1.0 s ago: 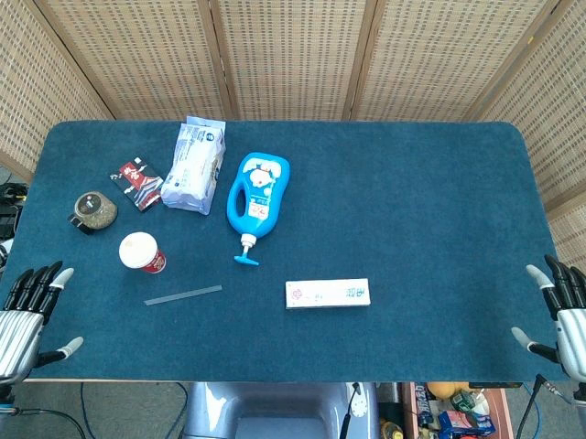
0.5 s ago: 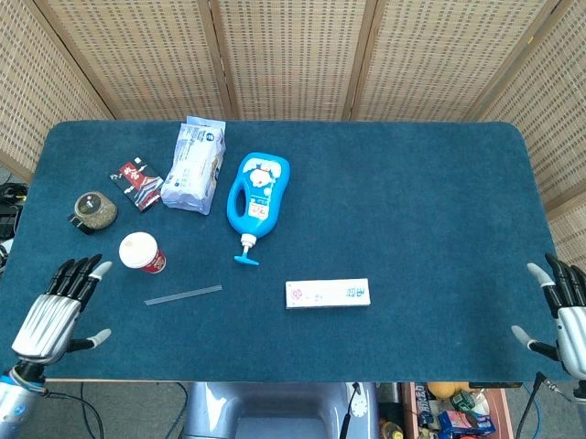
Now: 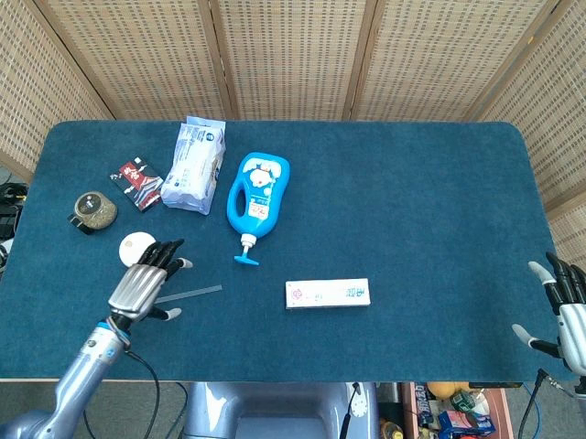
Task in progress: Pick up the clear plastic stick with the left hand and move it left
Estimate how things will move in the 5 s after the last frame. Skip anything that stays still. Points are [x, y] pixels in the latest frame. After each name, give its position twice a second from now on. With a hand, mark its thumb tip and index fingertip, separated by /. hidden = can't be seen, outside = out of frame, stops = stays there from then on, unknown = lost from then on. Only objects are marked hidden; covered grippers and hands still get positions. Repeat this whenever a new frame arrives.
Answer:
clear plastic stick: [183, 295] [183, 295] [183, 295] [183, 295] [183, 295] [183, 292] [190, 290] [203, 277] [159, 256] [109, 219] [107, 220]
left robot hand: [179, 311]/[190, 265] [201, 301]/[207, 273] [209, 296]/[212, 277] [211, 294]/[214, 280] [213, 294]/[214, 282] [213, 294]/[214, 286] [219, 293]/[219, 286] [227, 284]/[229, 277] [187, 254]/[190, 248] [113, 220]/[113, 212] [107, 220]/[108, 213]

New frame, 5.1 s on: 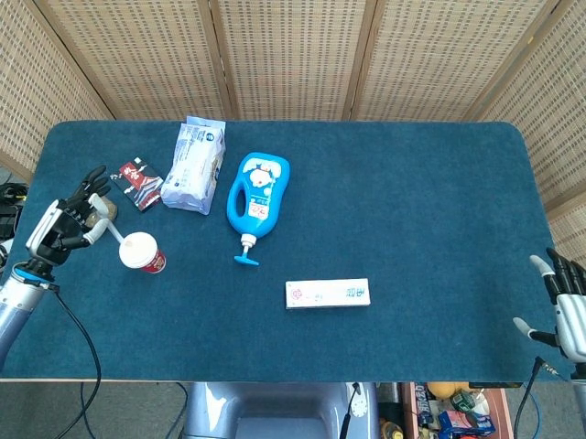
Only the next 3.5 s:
clear plastic stick: [106, 220] [110, 220] [113, 219] [117, 221] [120, 225] [124, 233] [129, 241] [131, 244]
left robot hand: [106, 220]/[107, 213] [111, 220]/[111, 213] [114, 220]/[114, 213] [117, 221]/[118, 214] [119, 223]/[120, 217] [122, 227]/[122, 220] [124, 231]/[125, 220] [124, 234]/[125, 202]

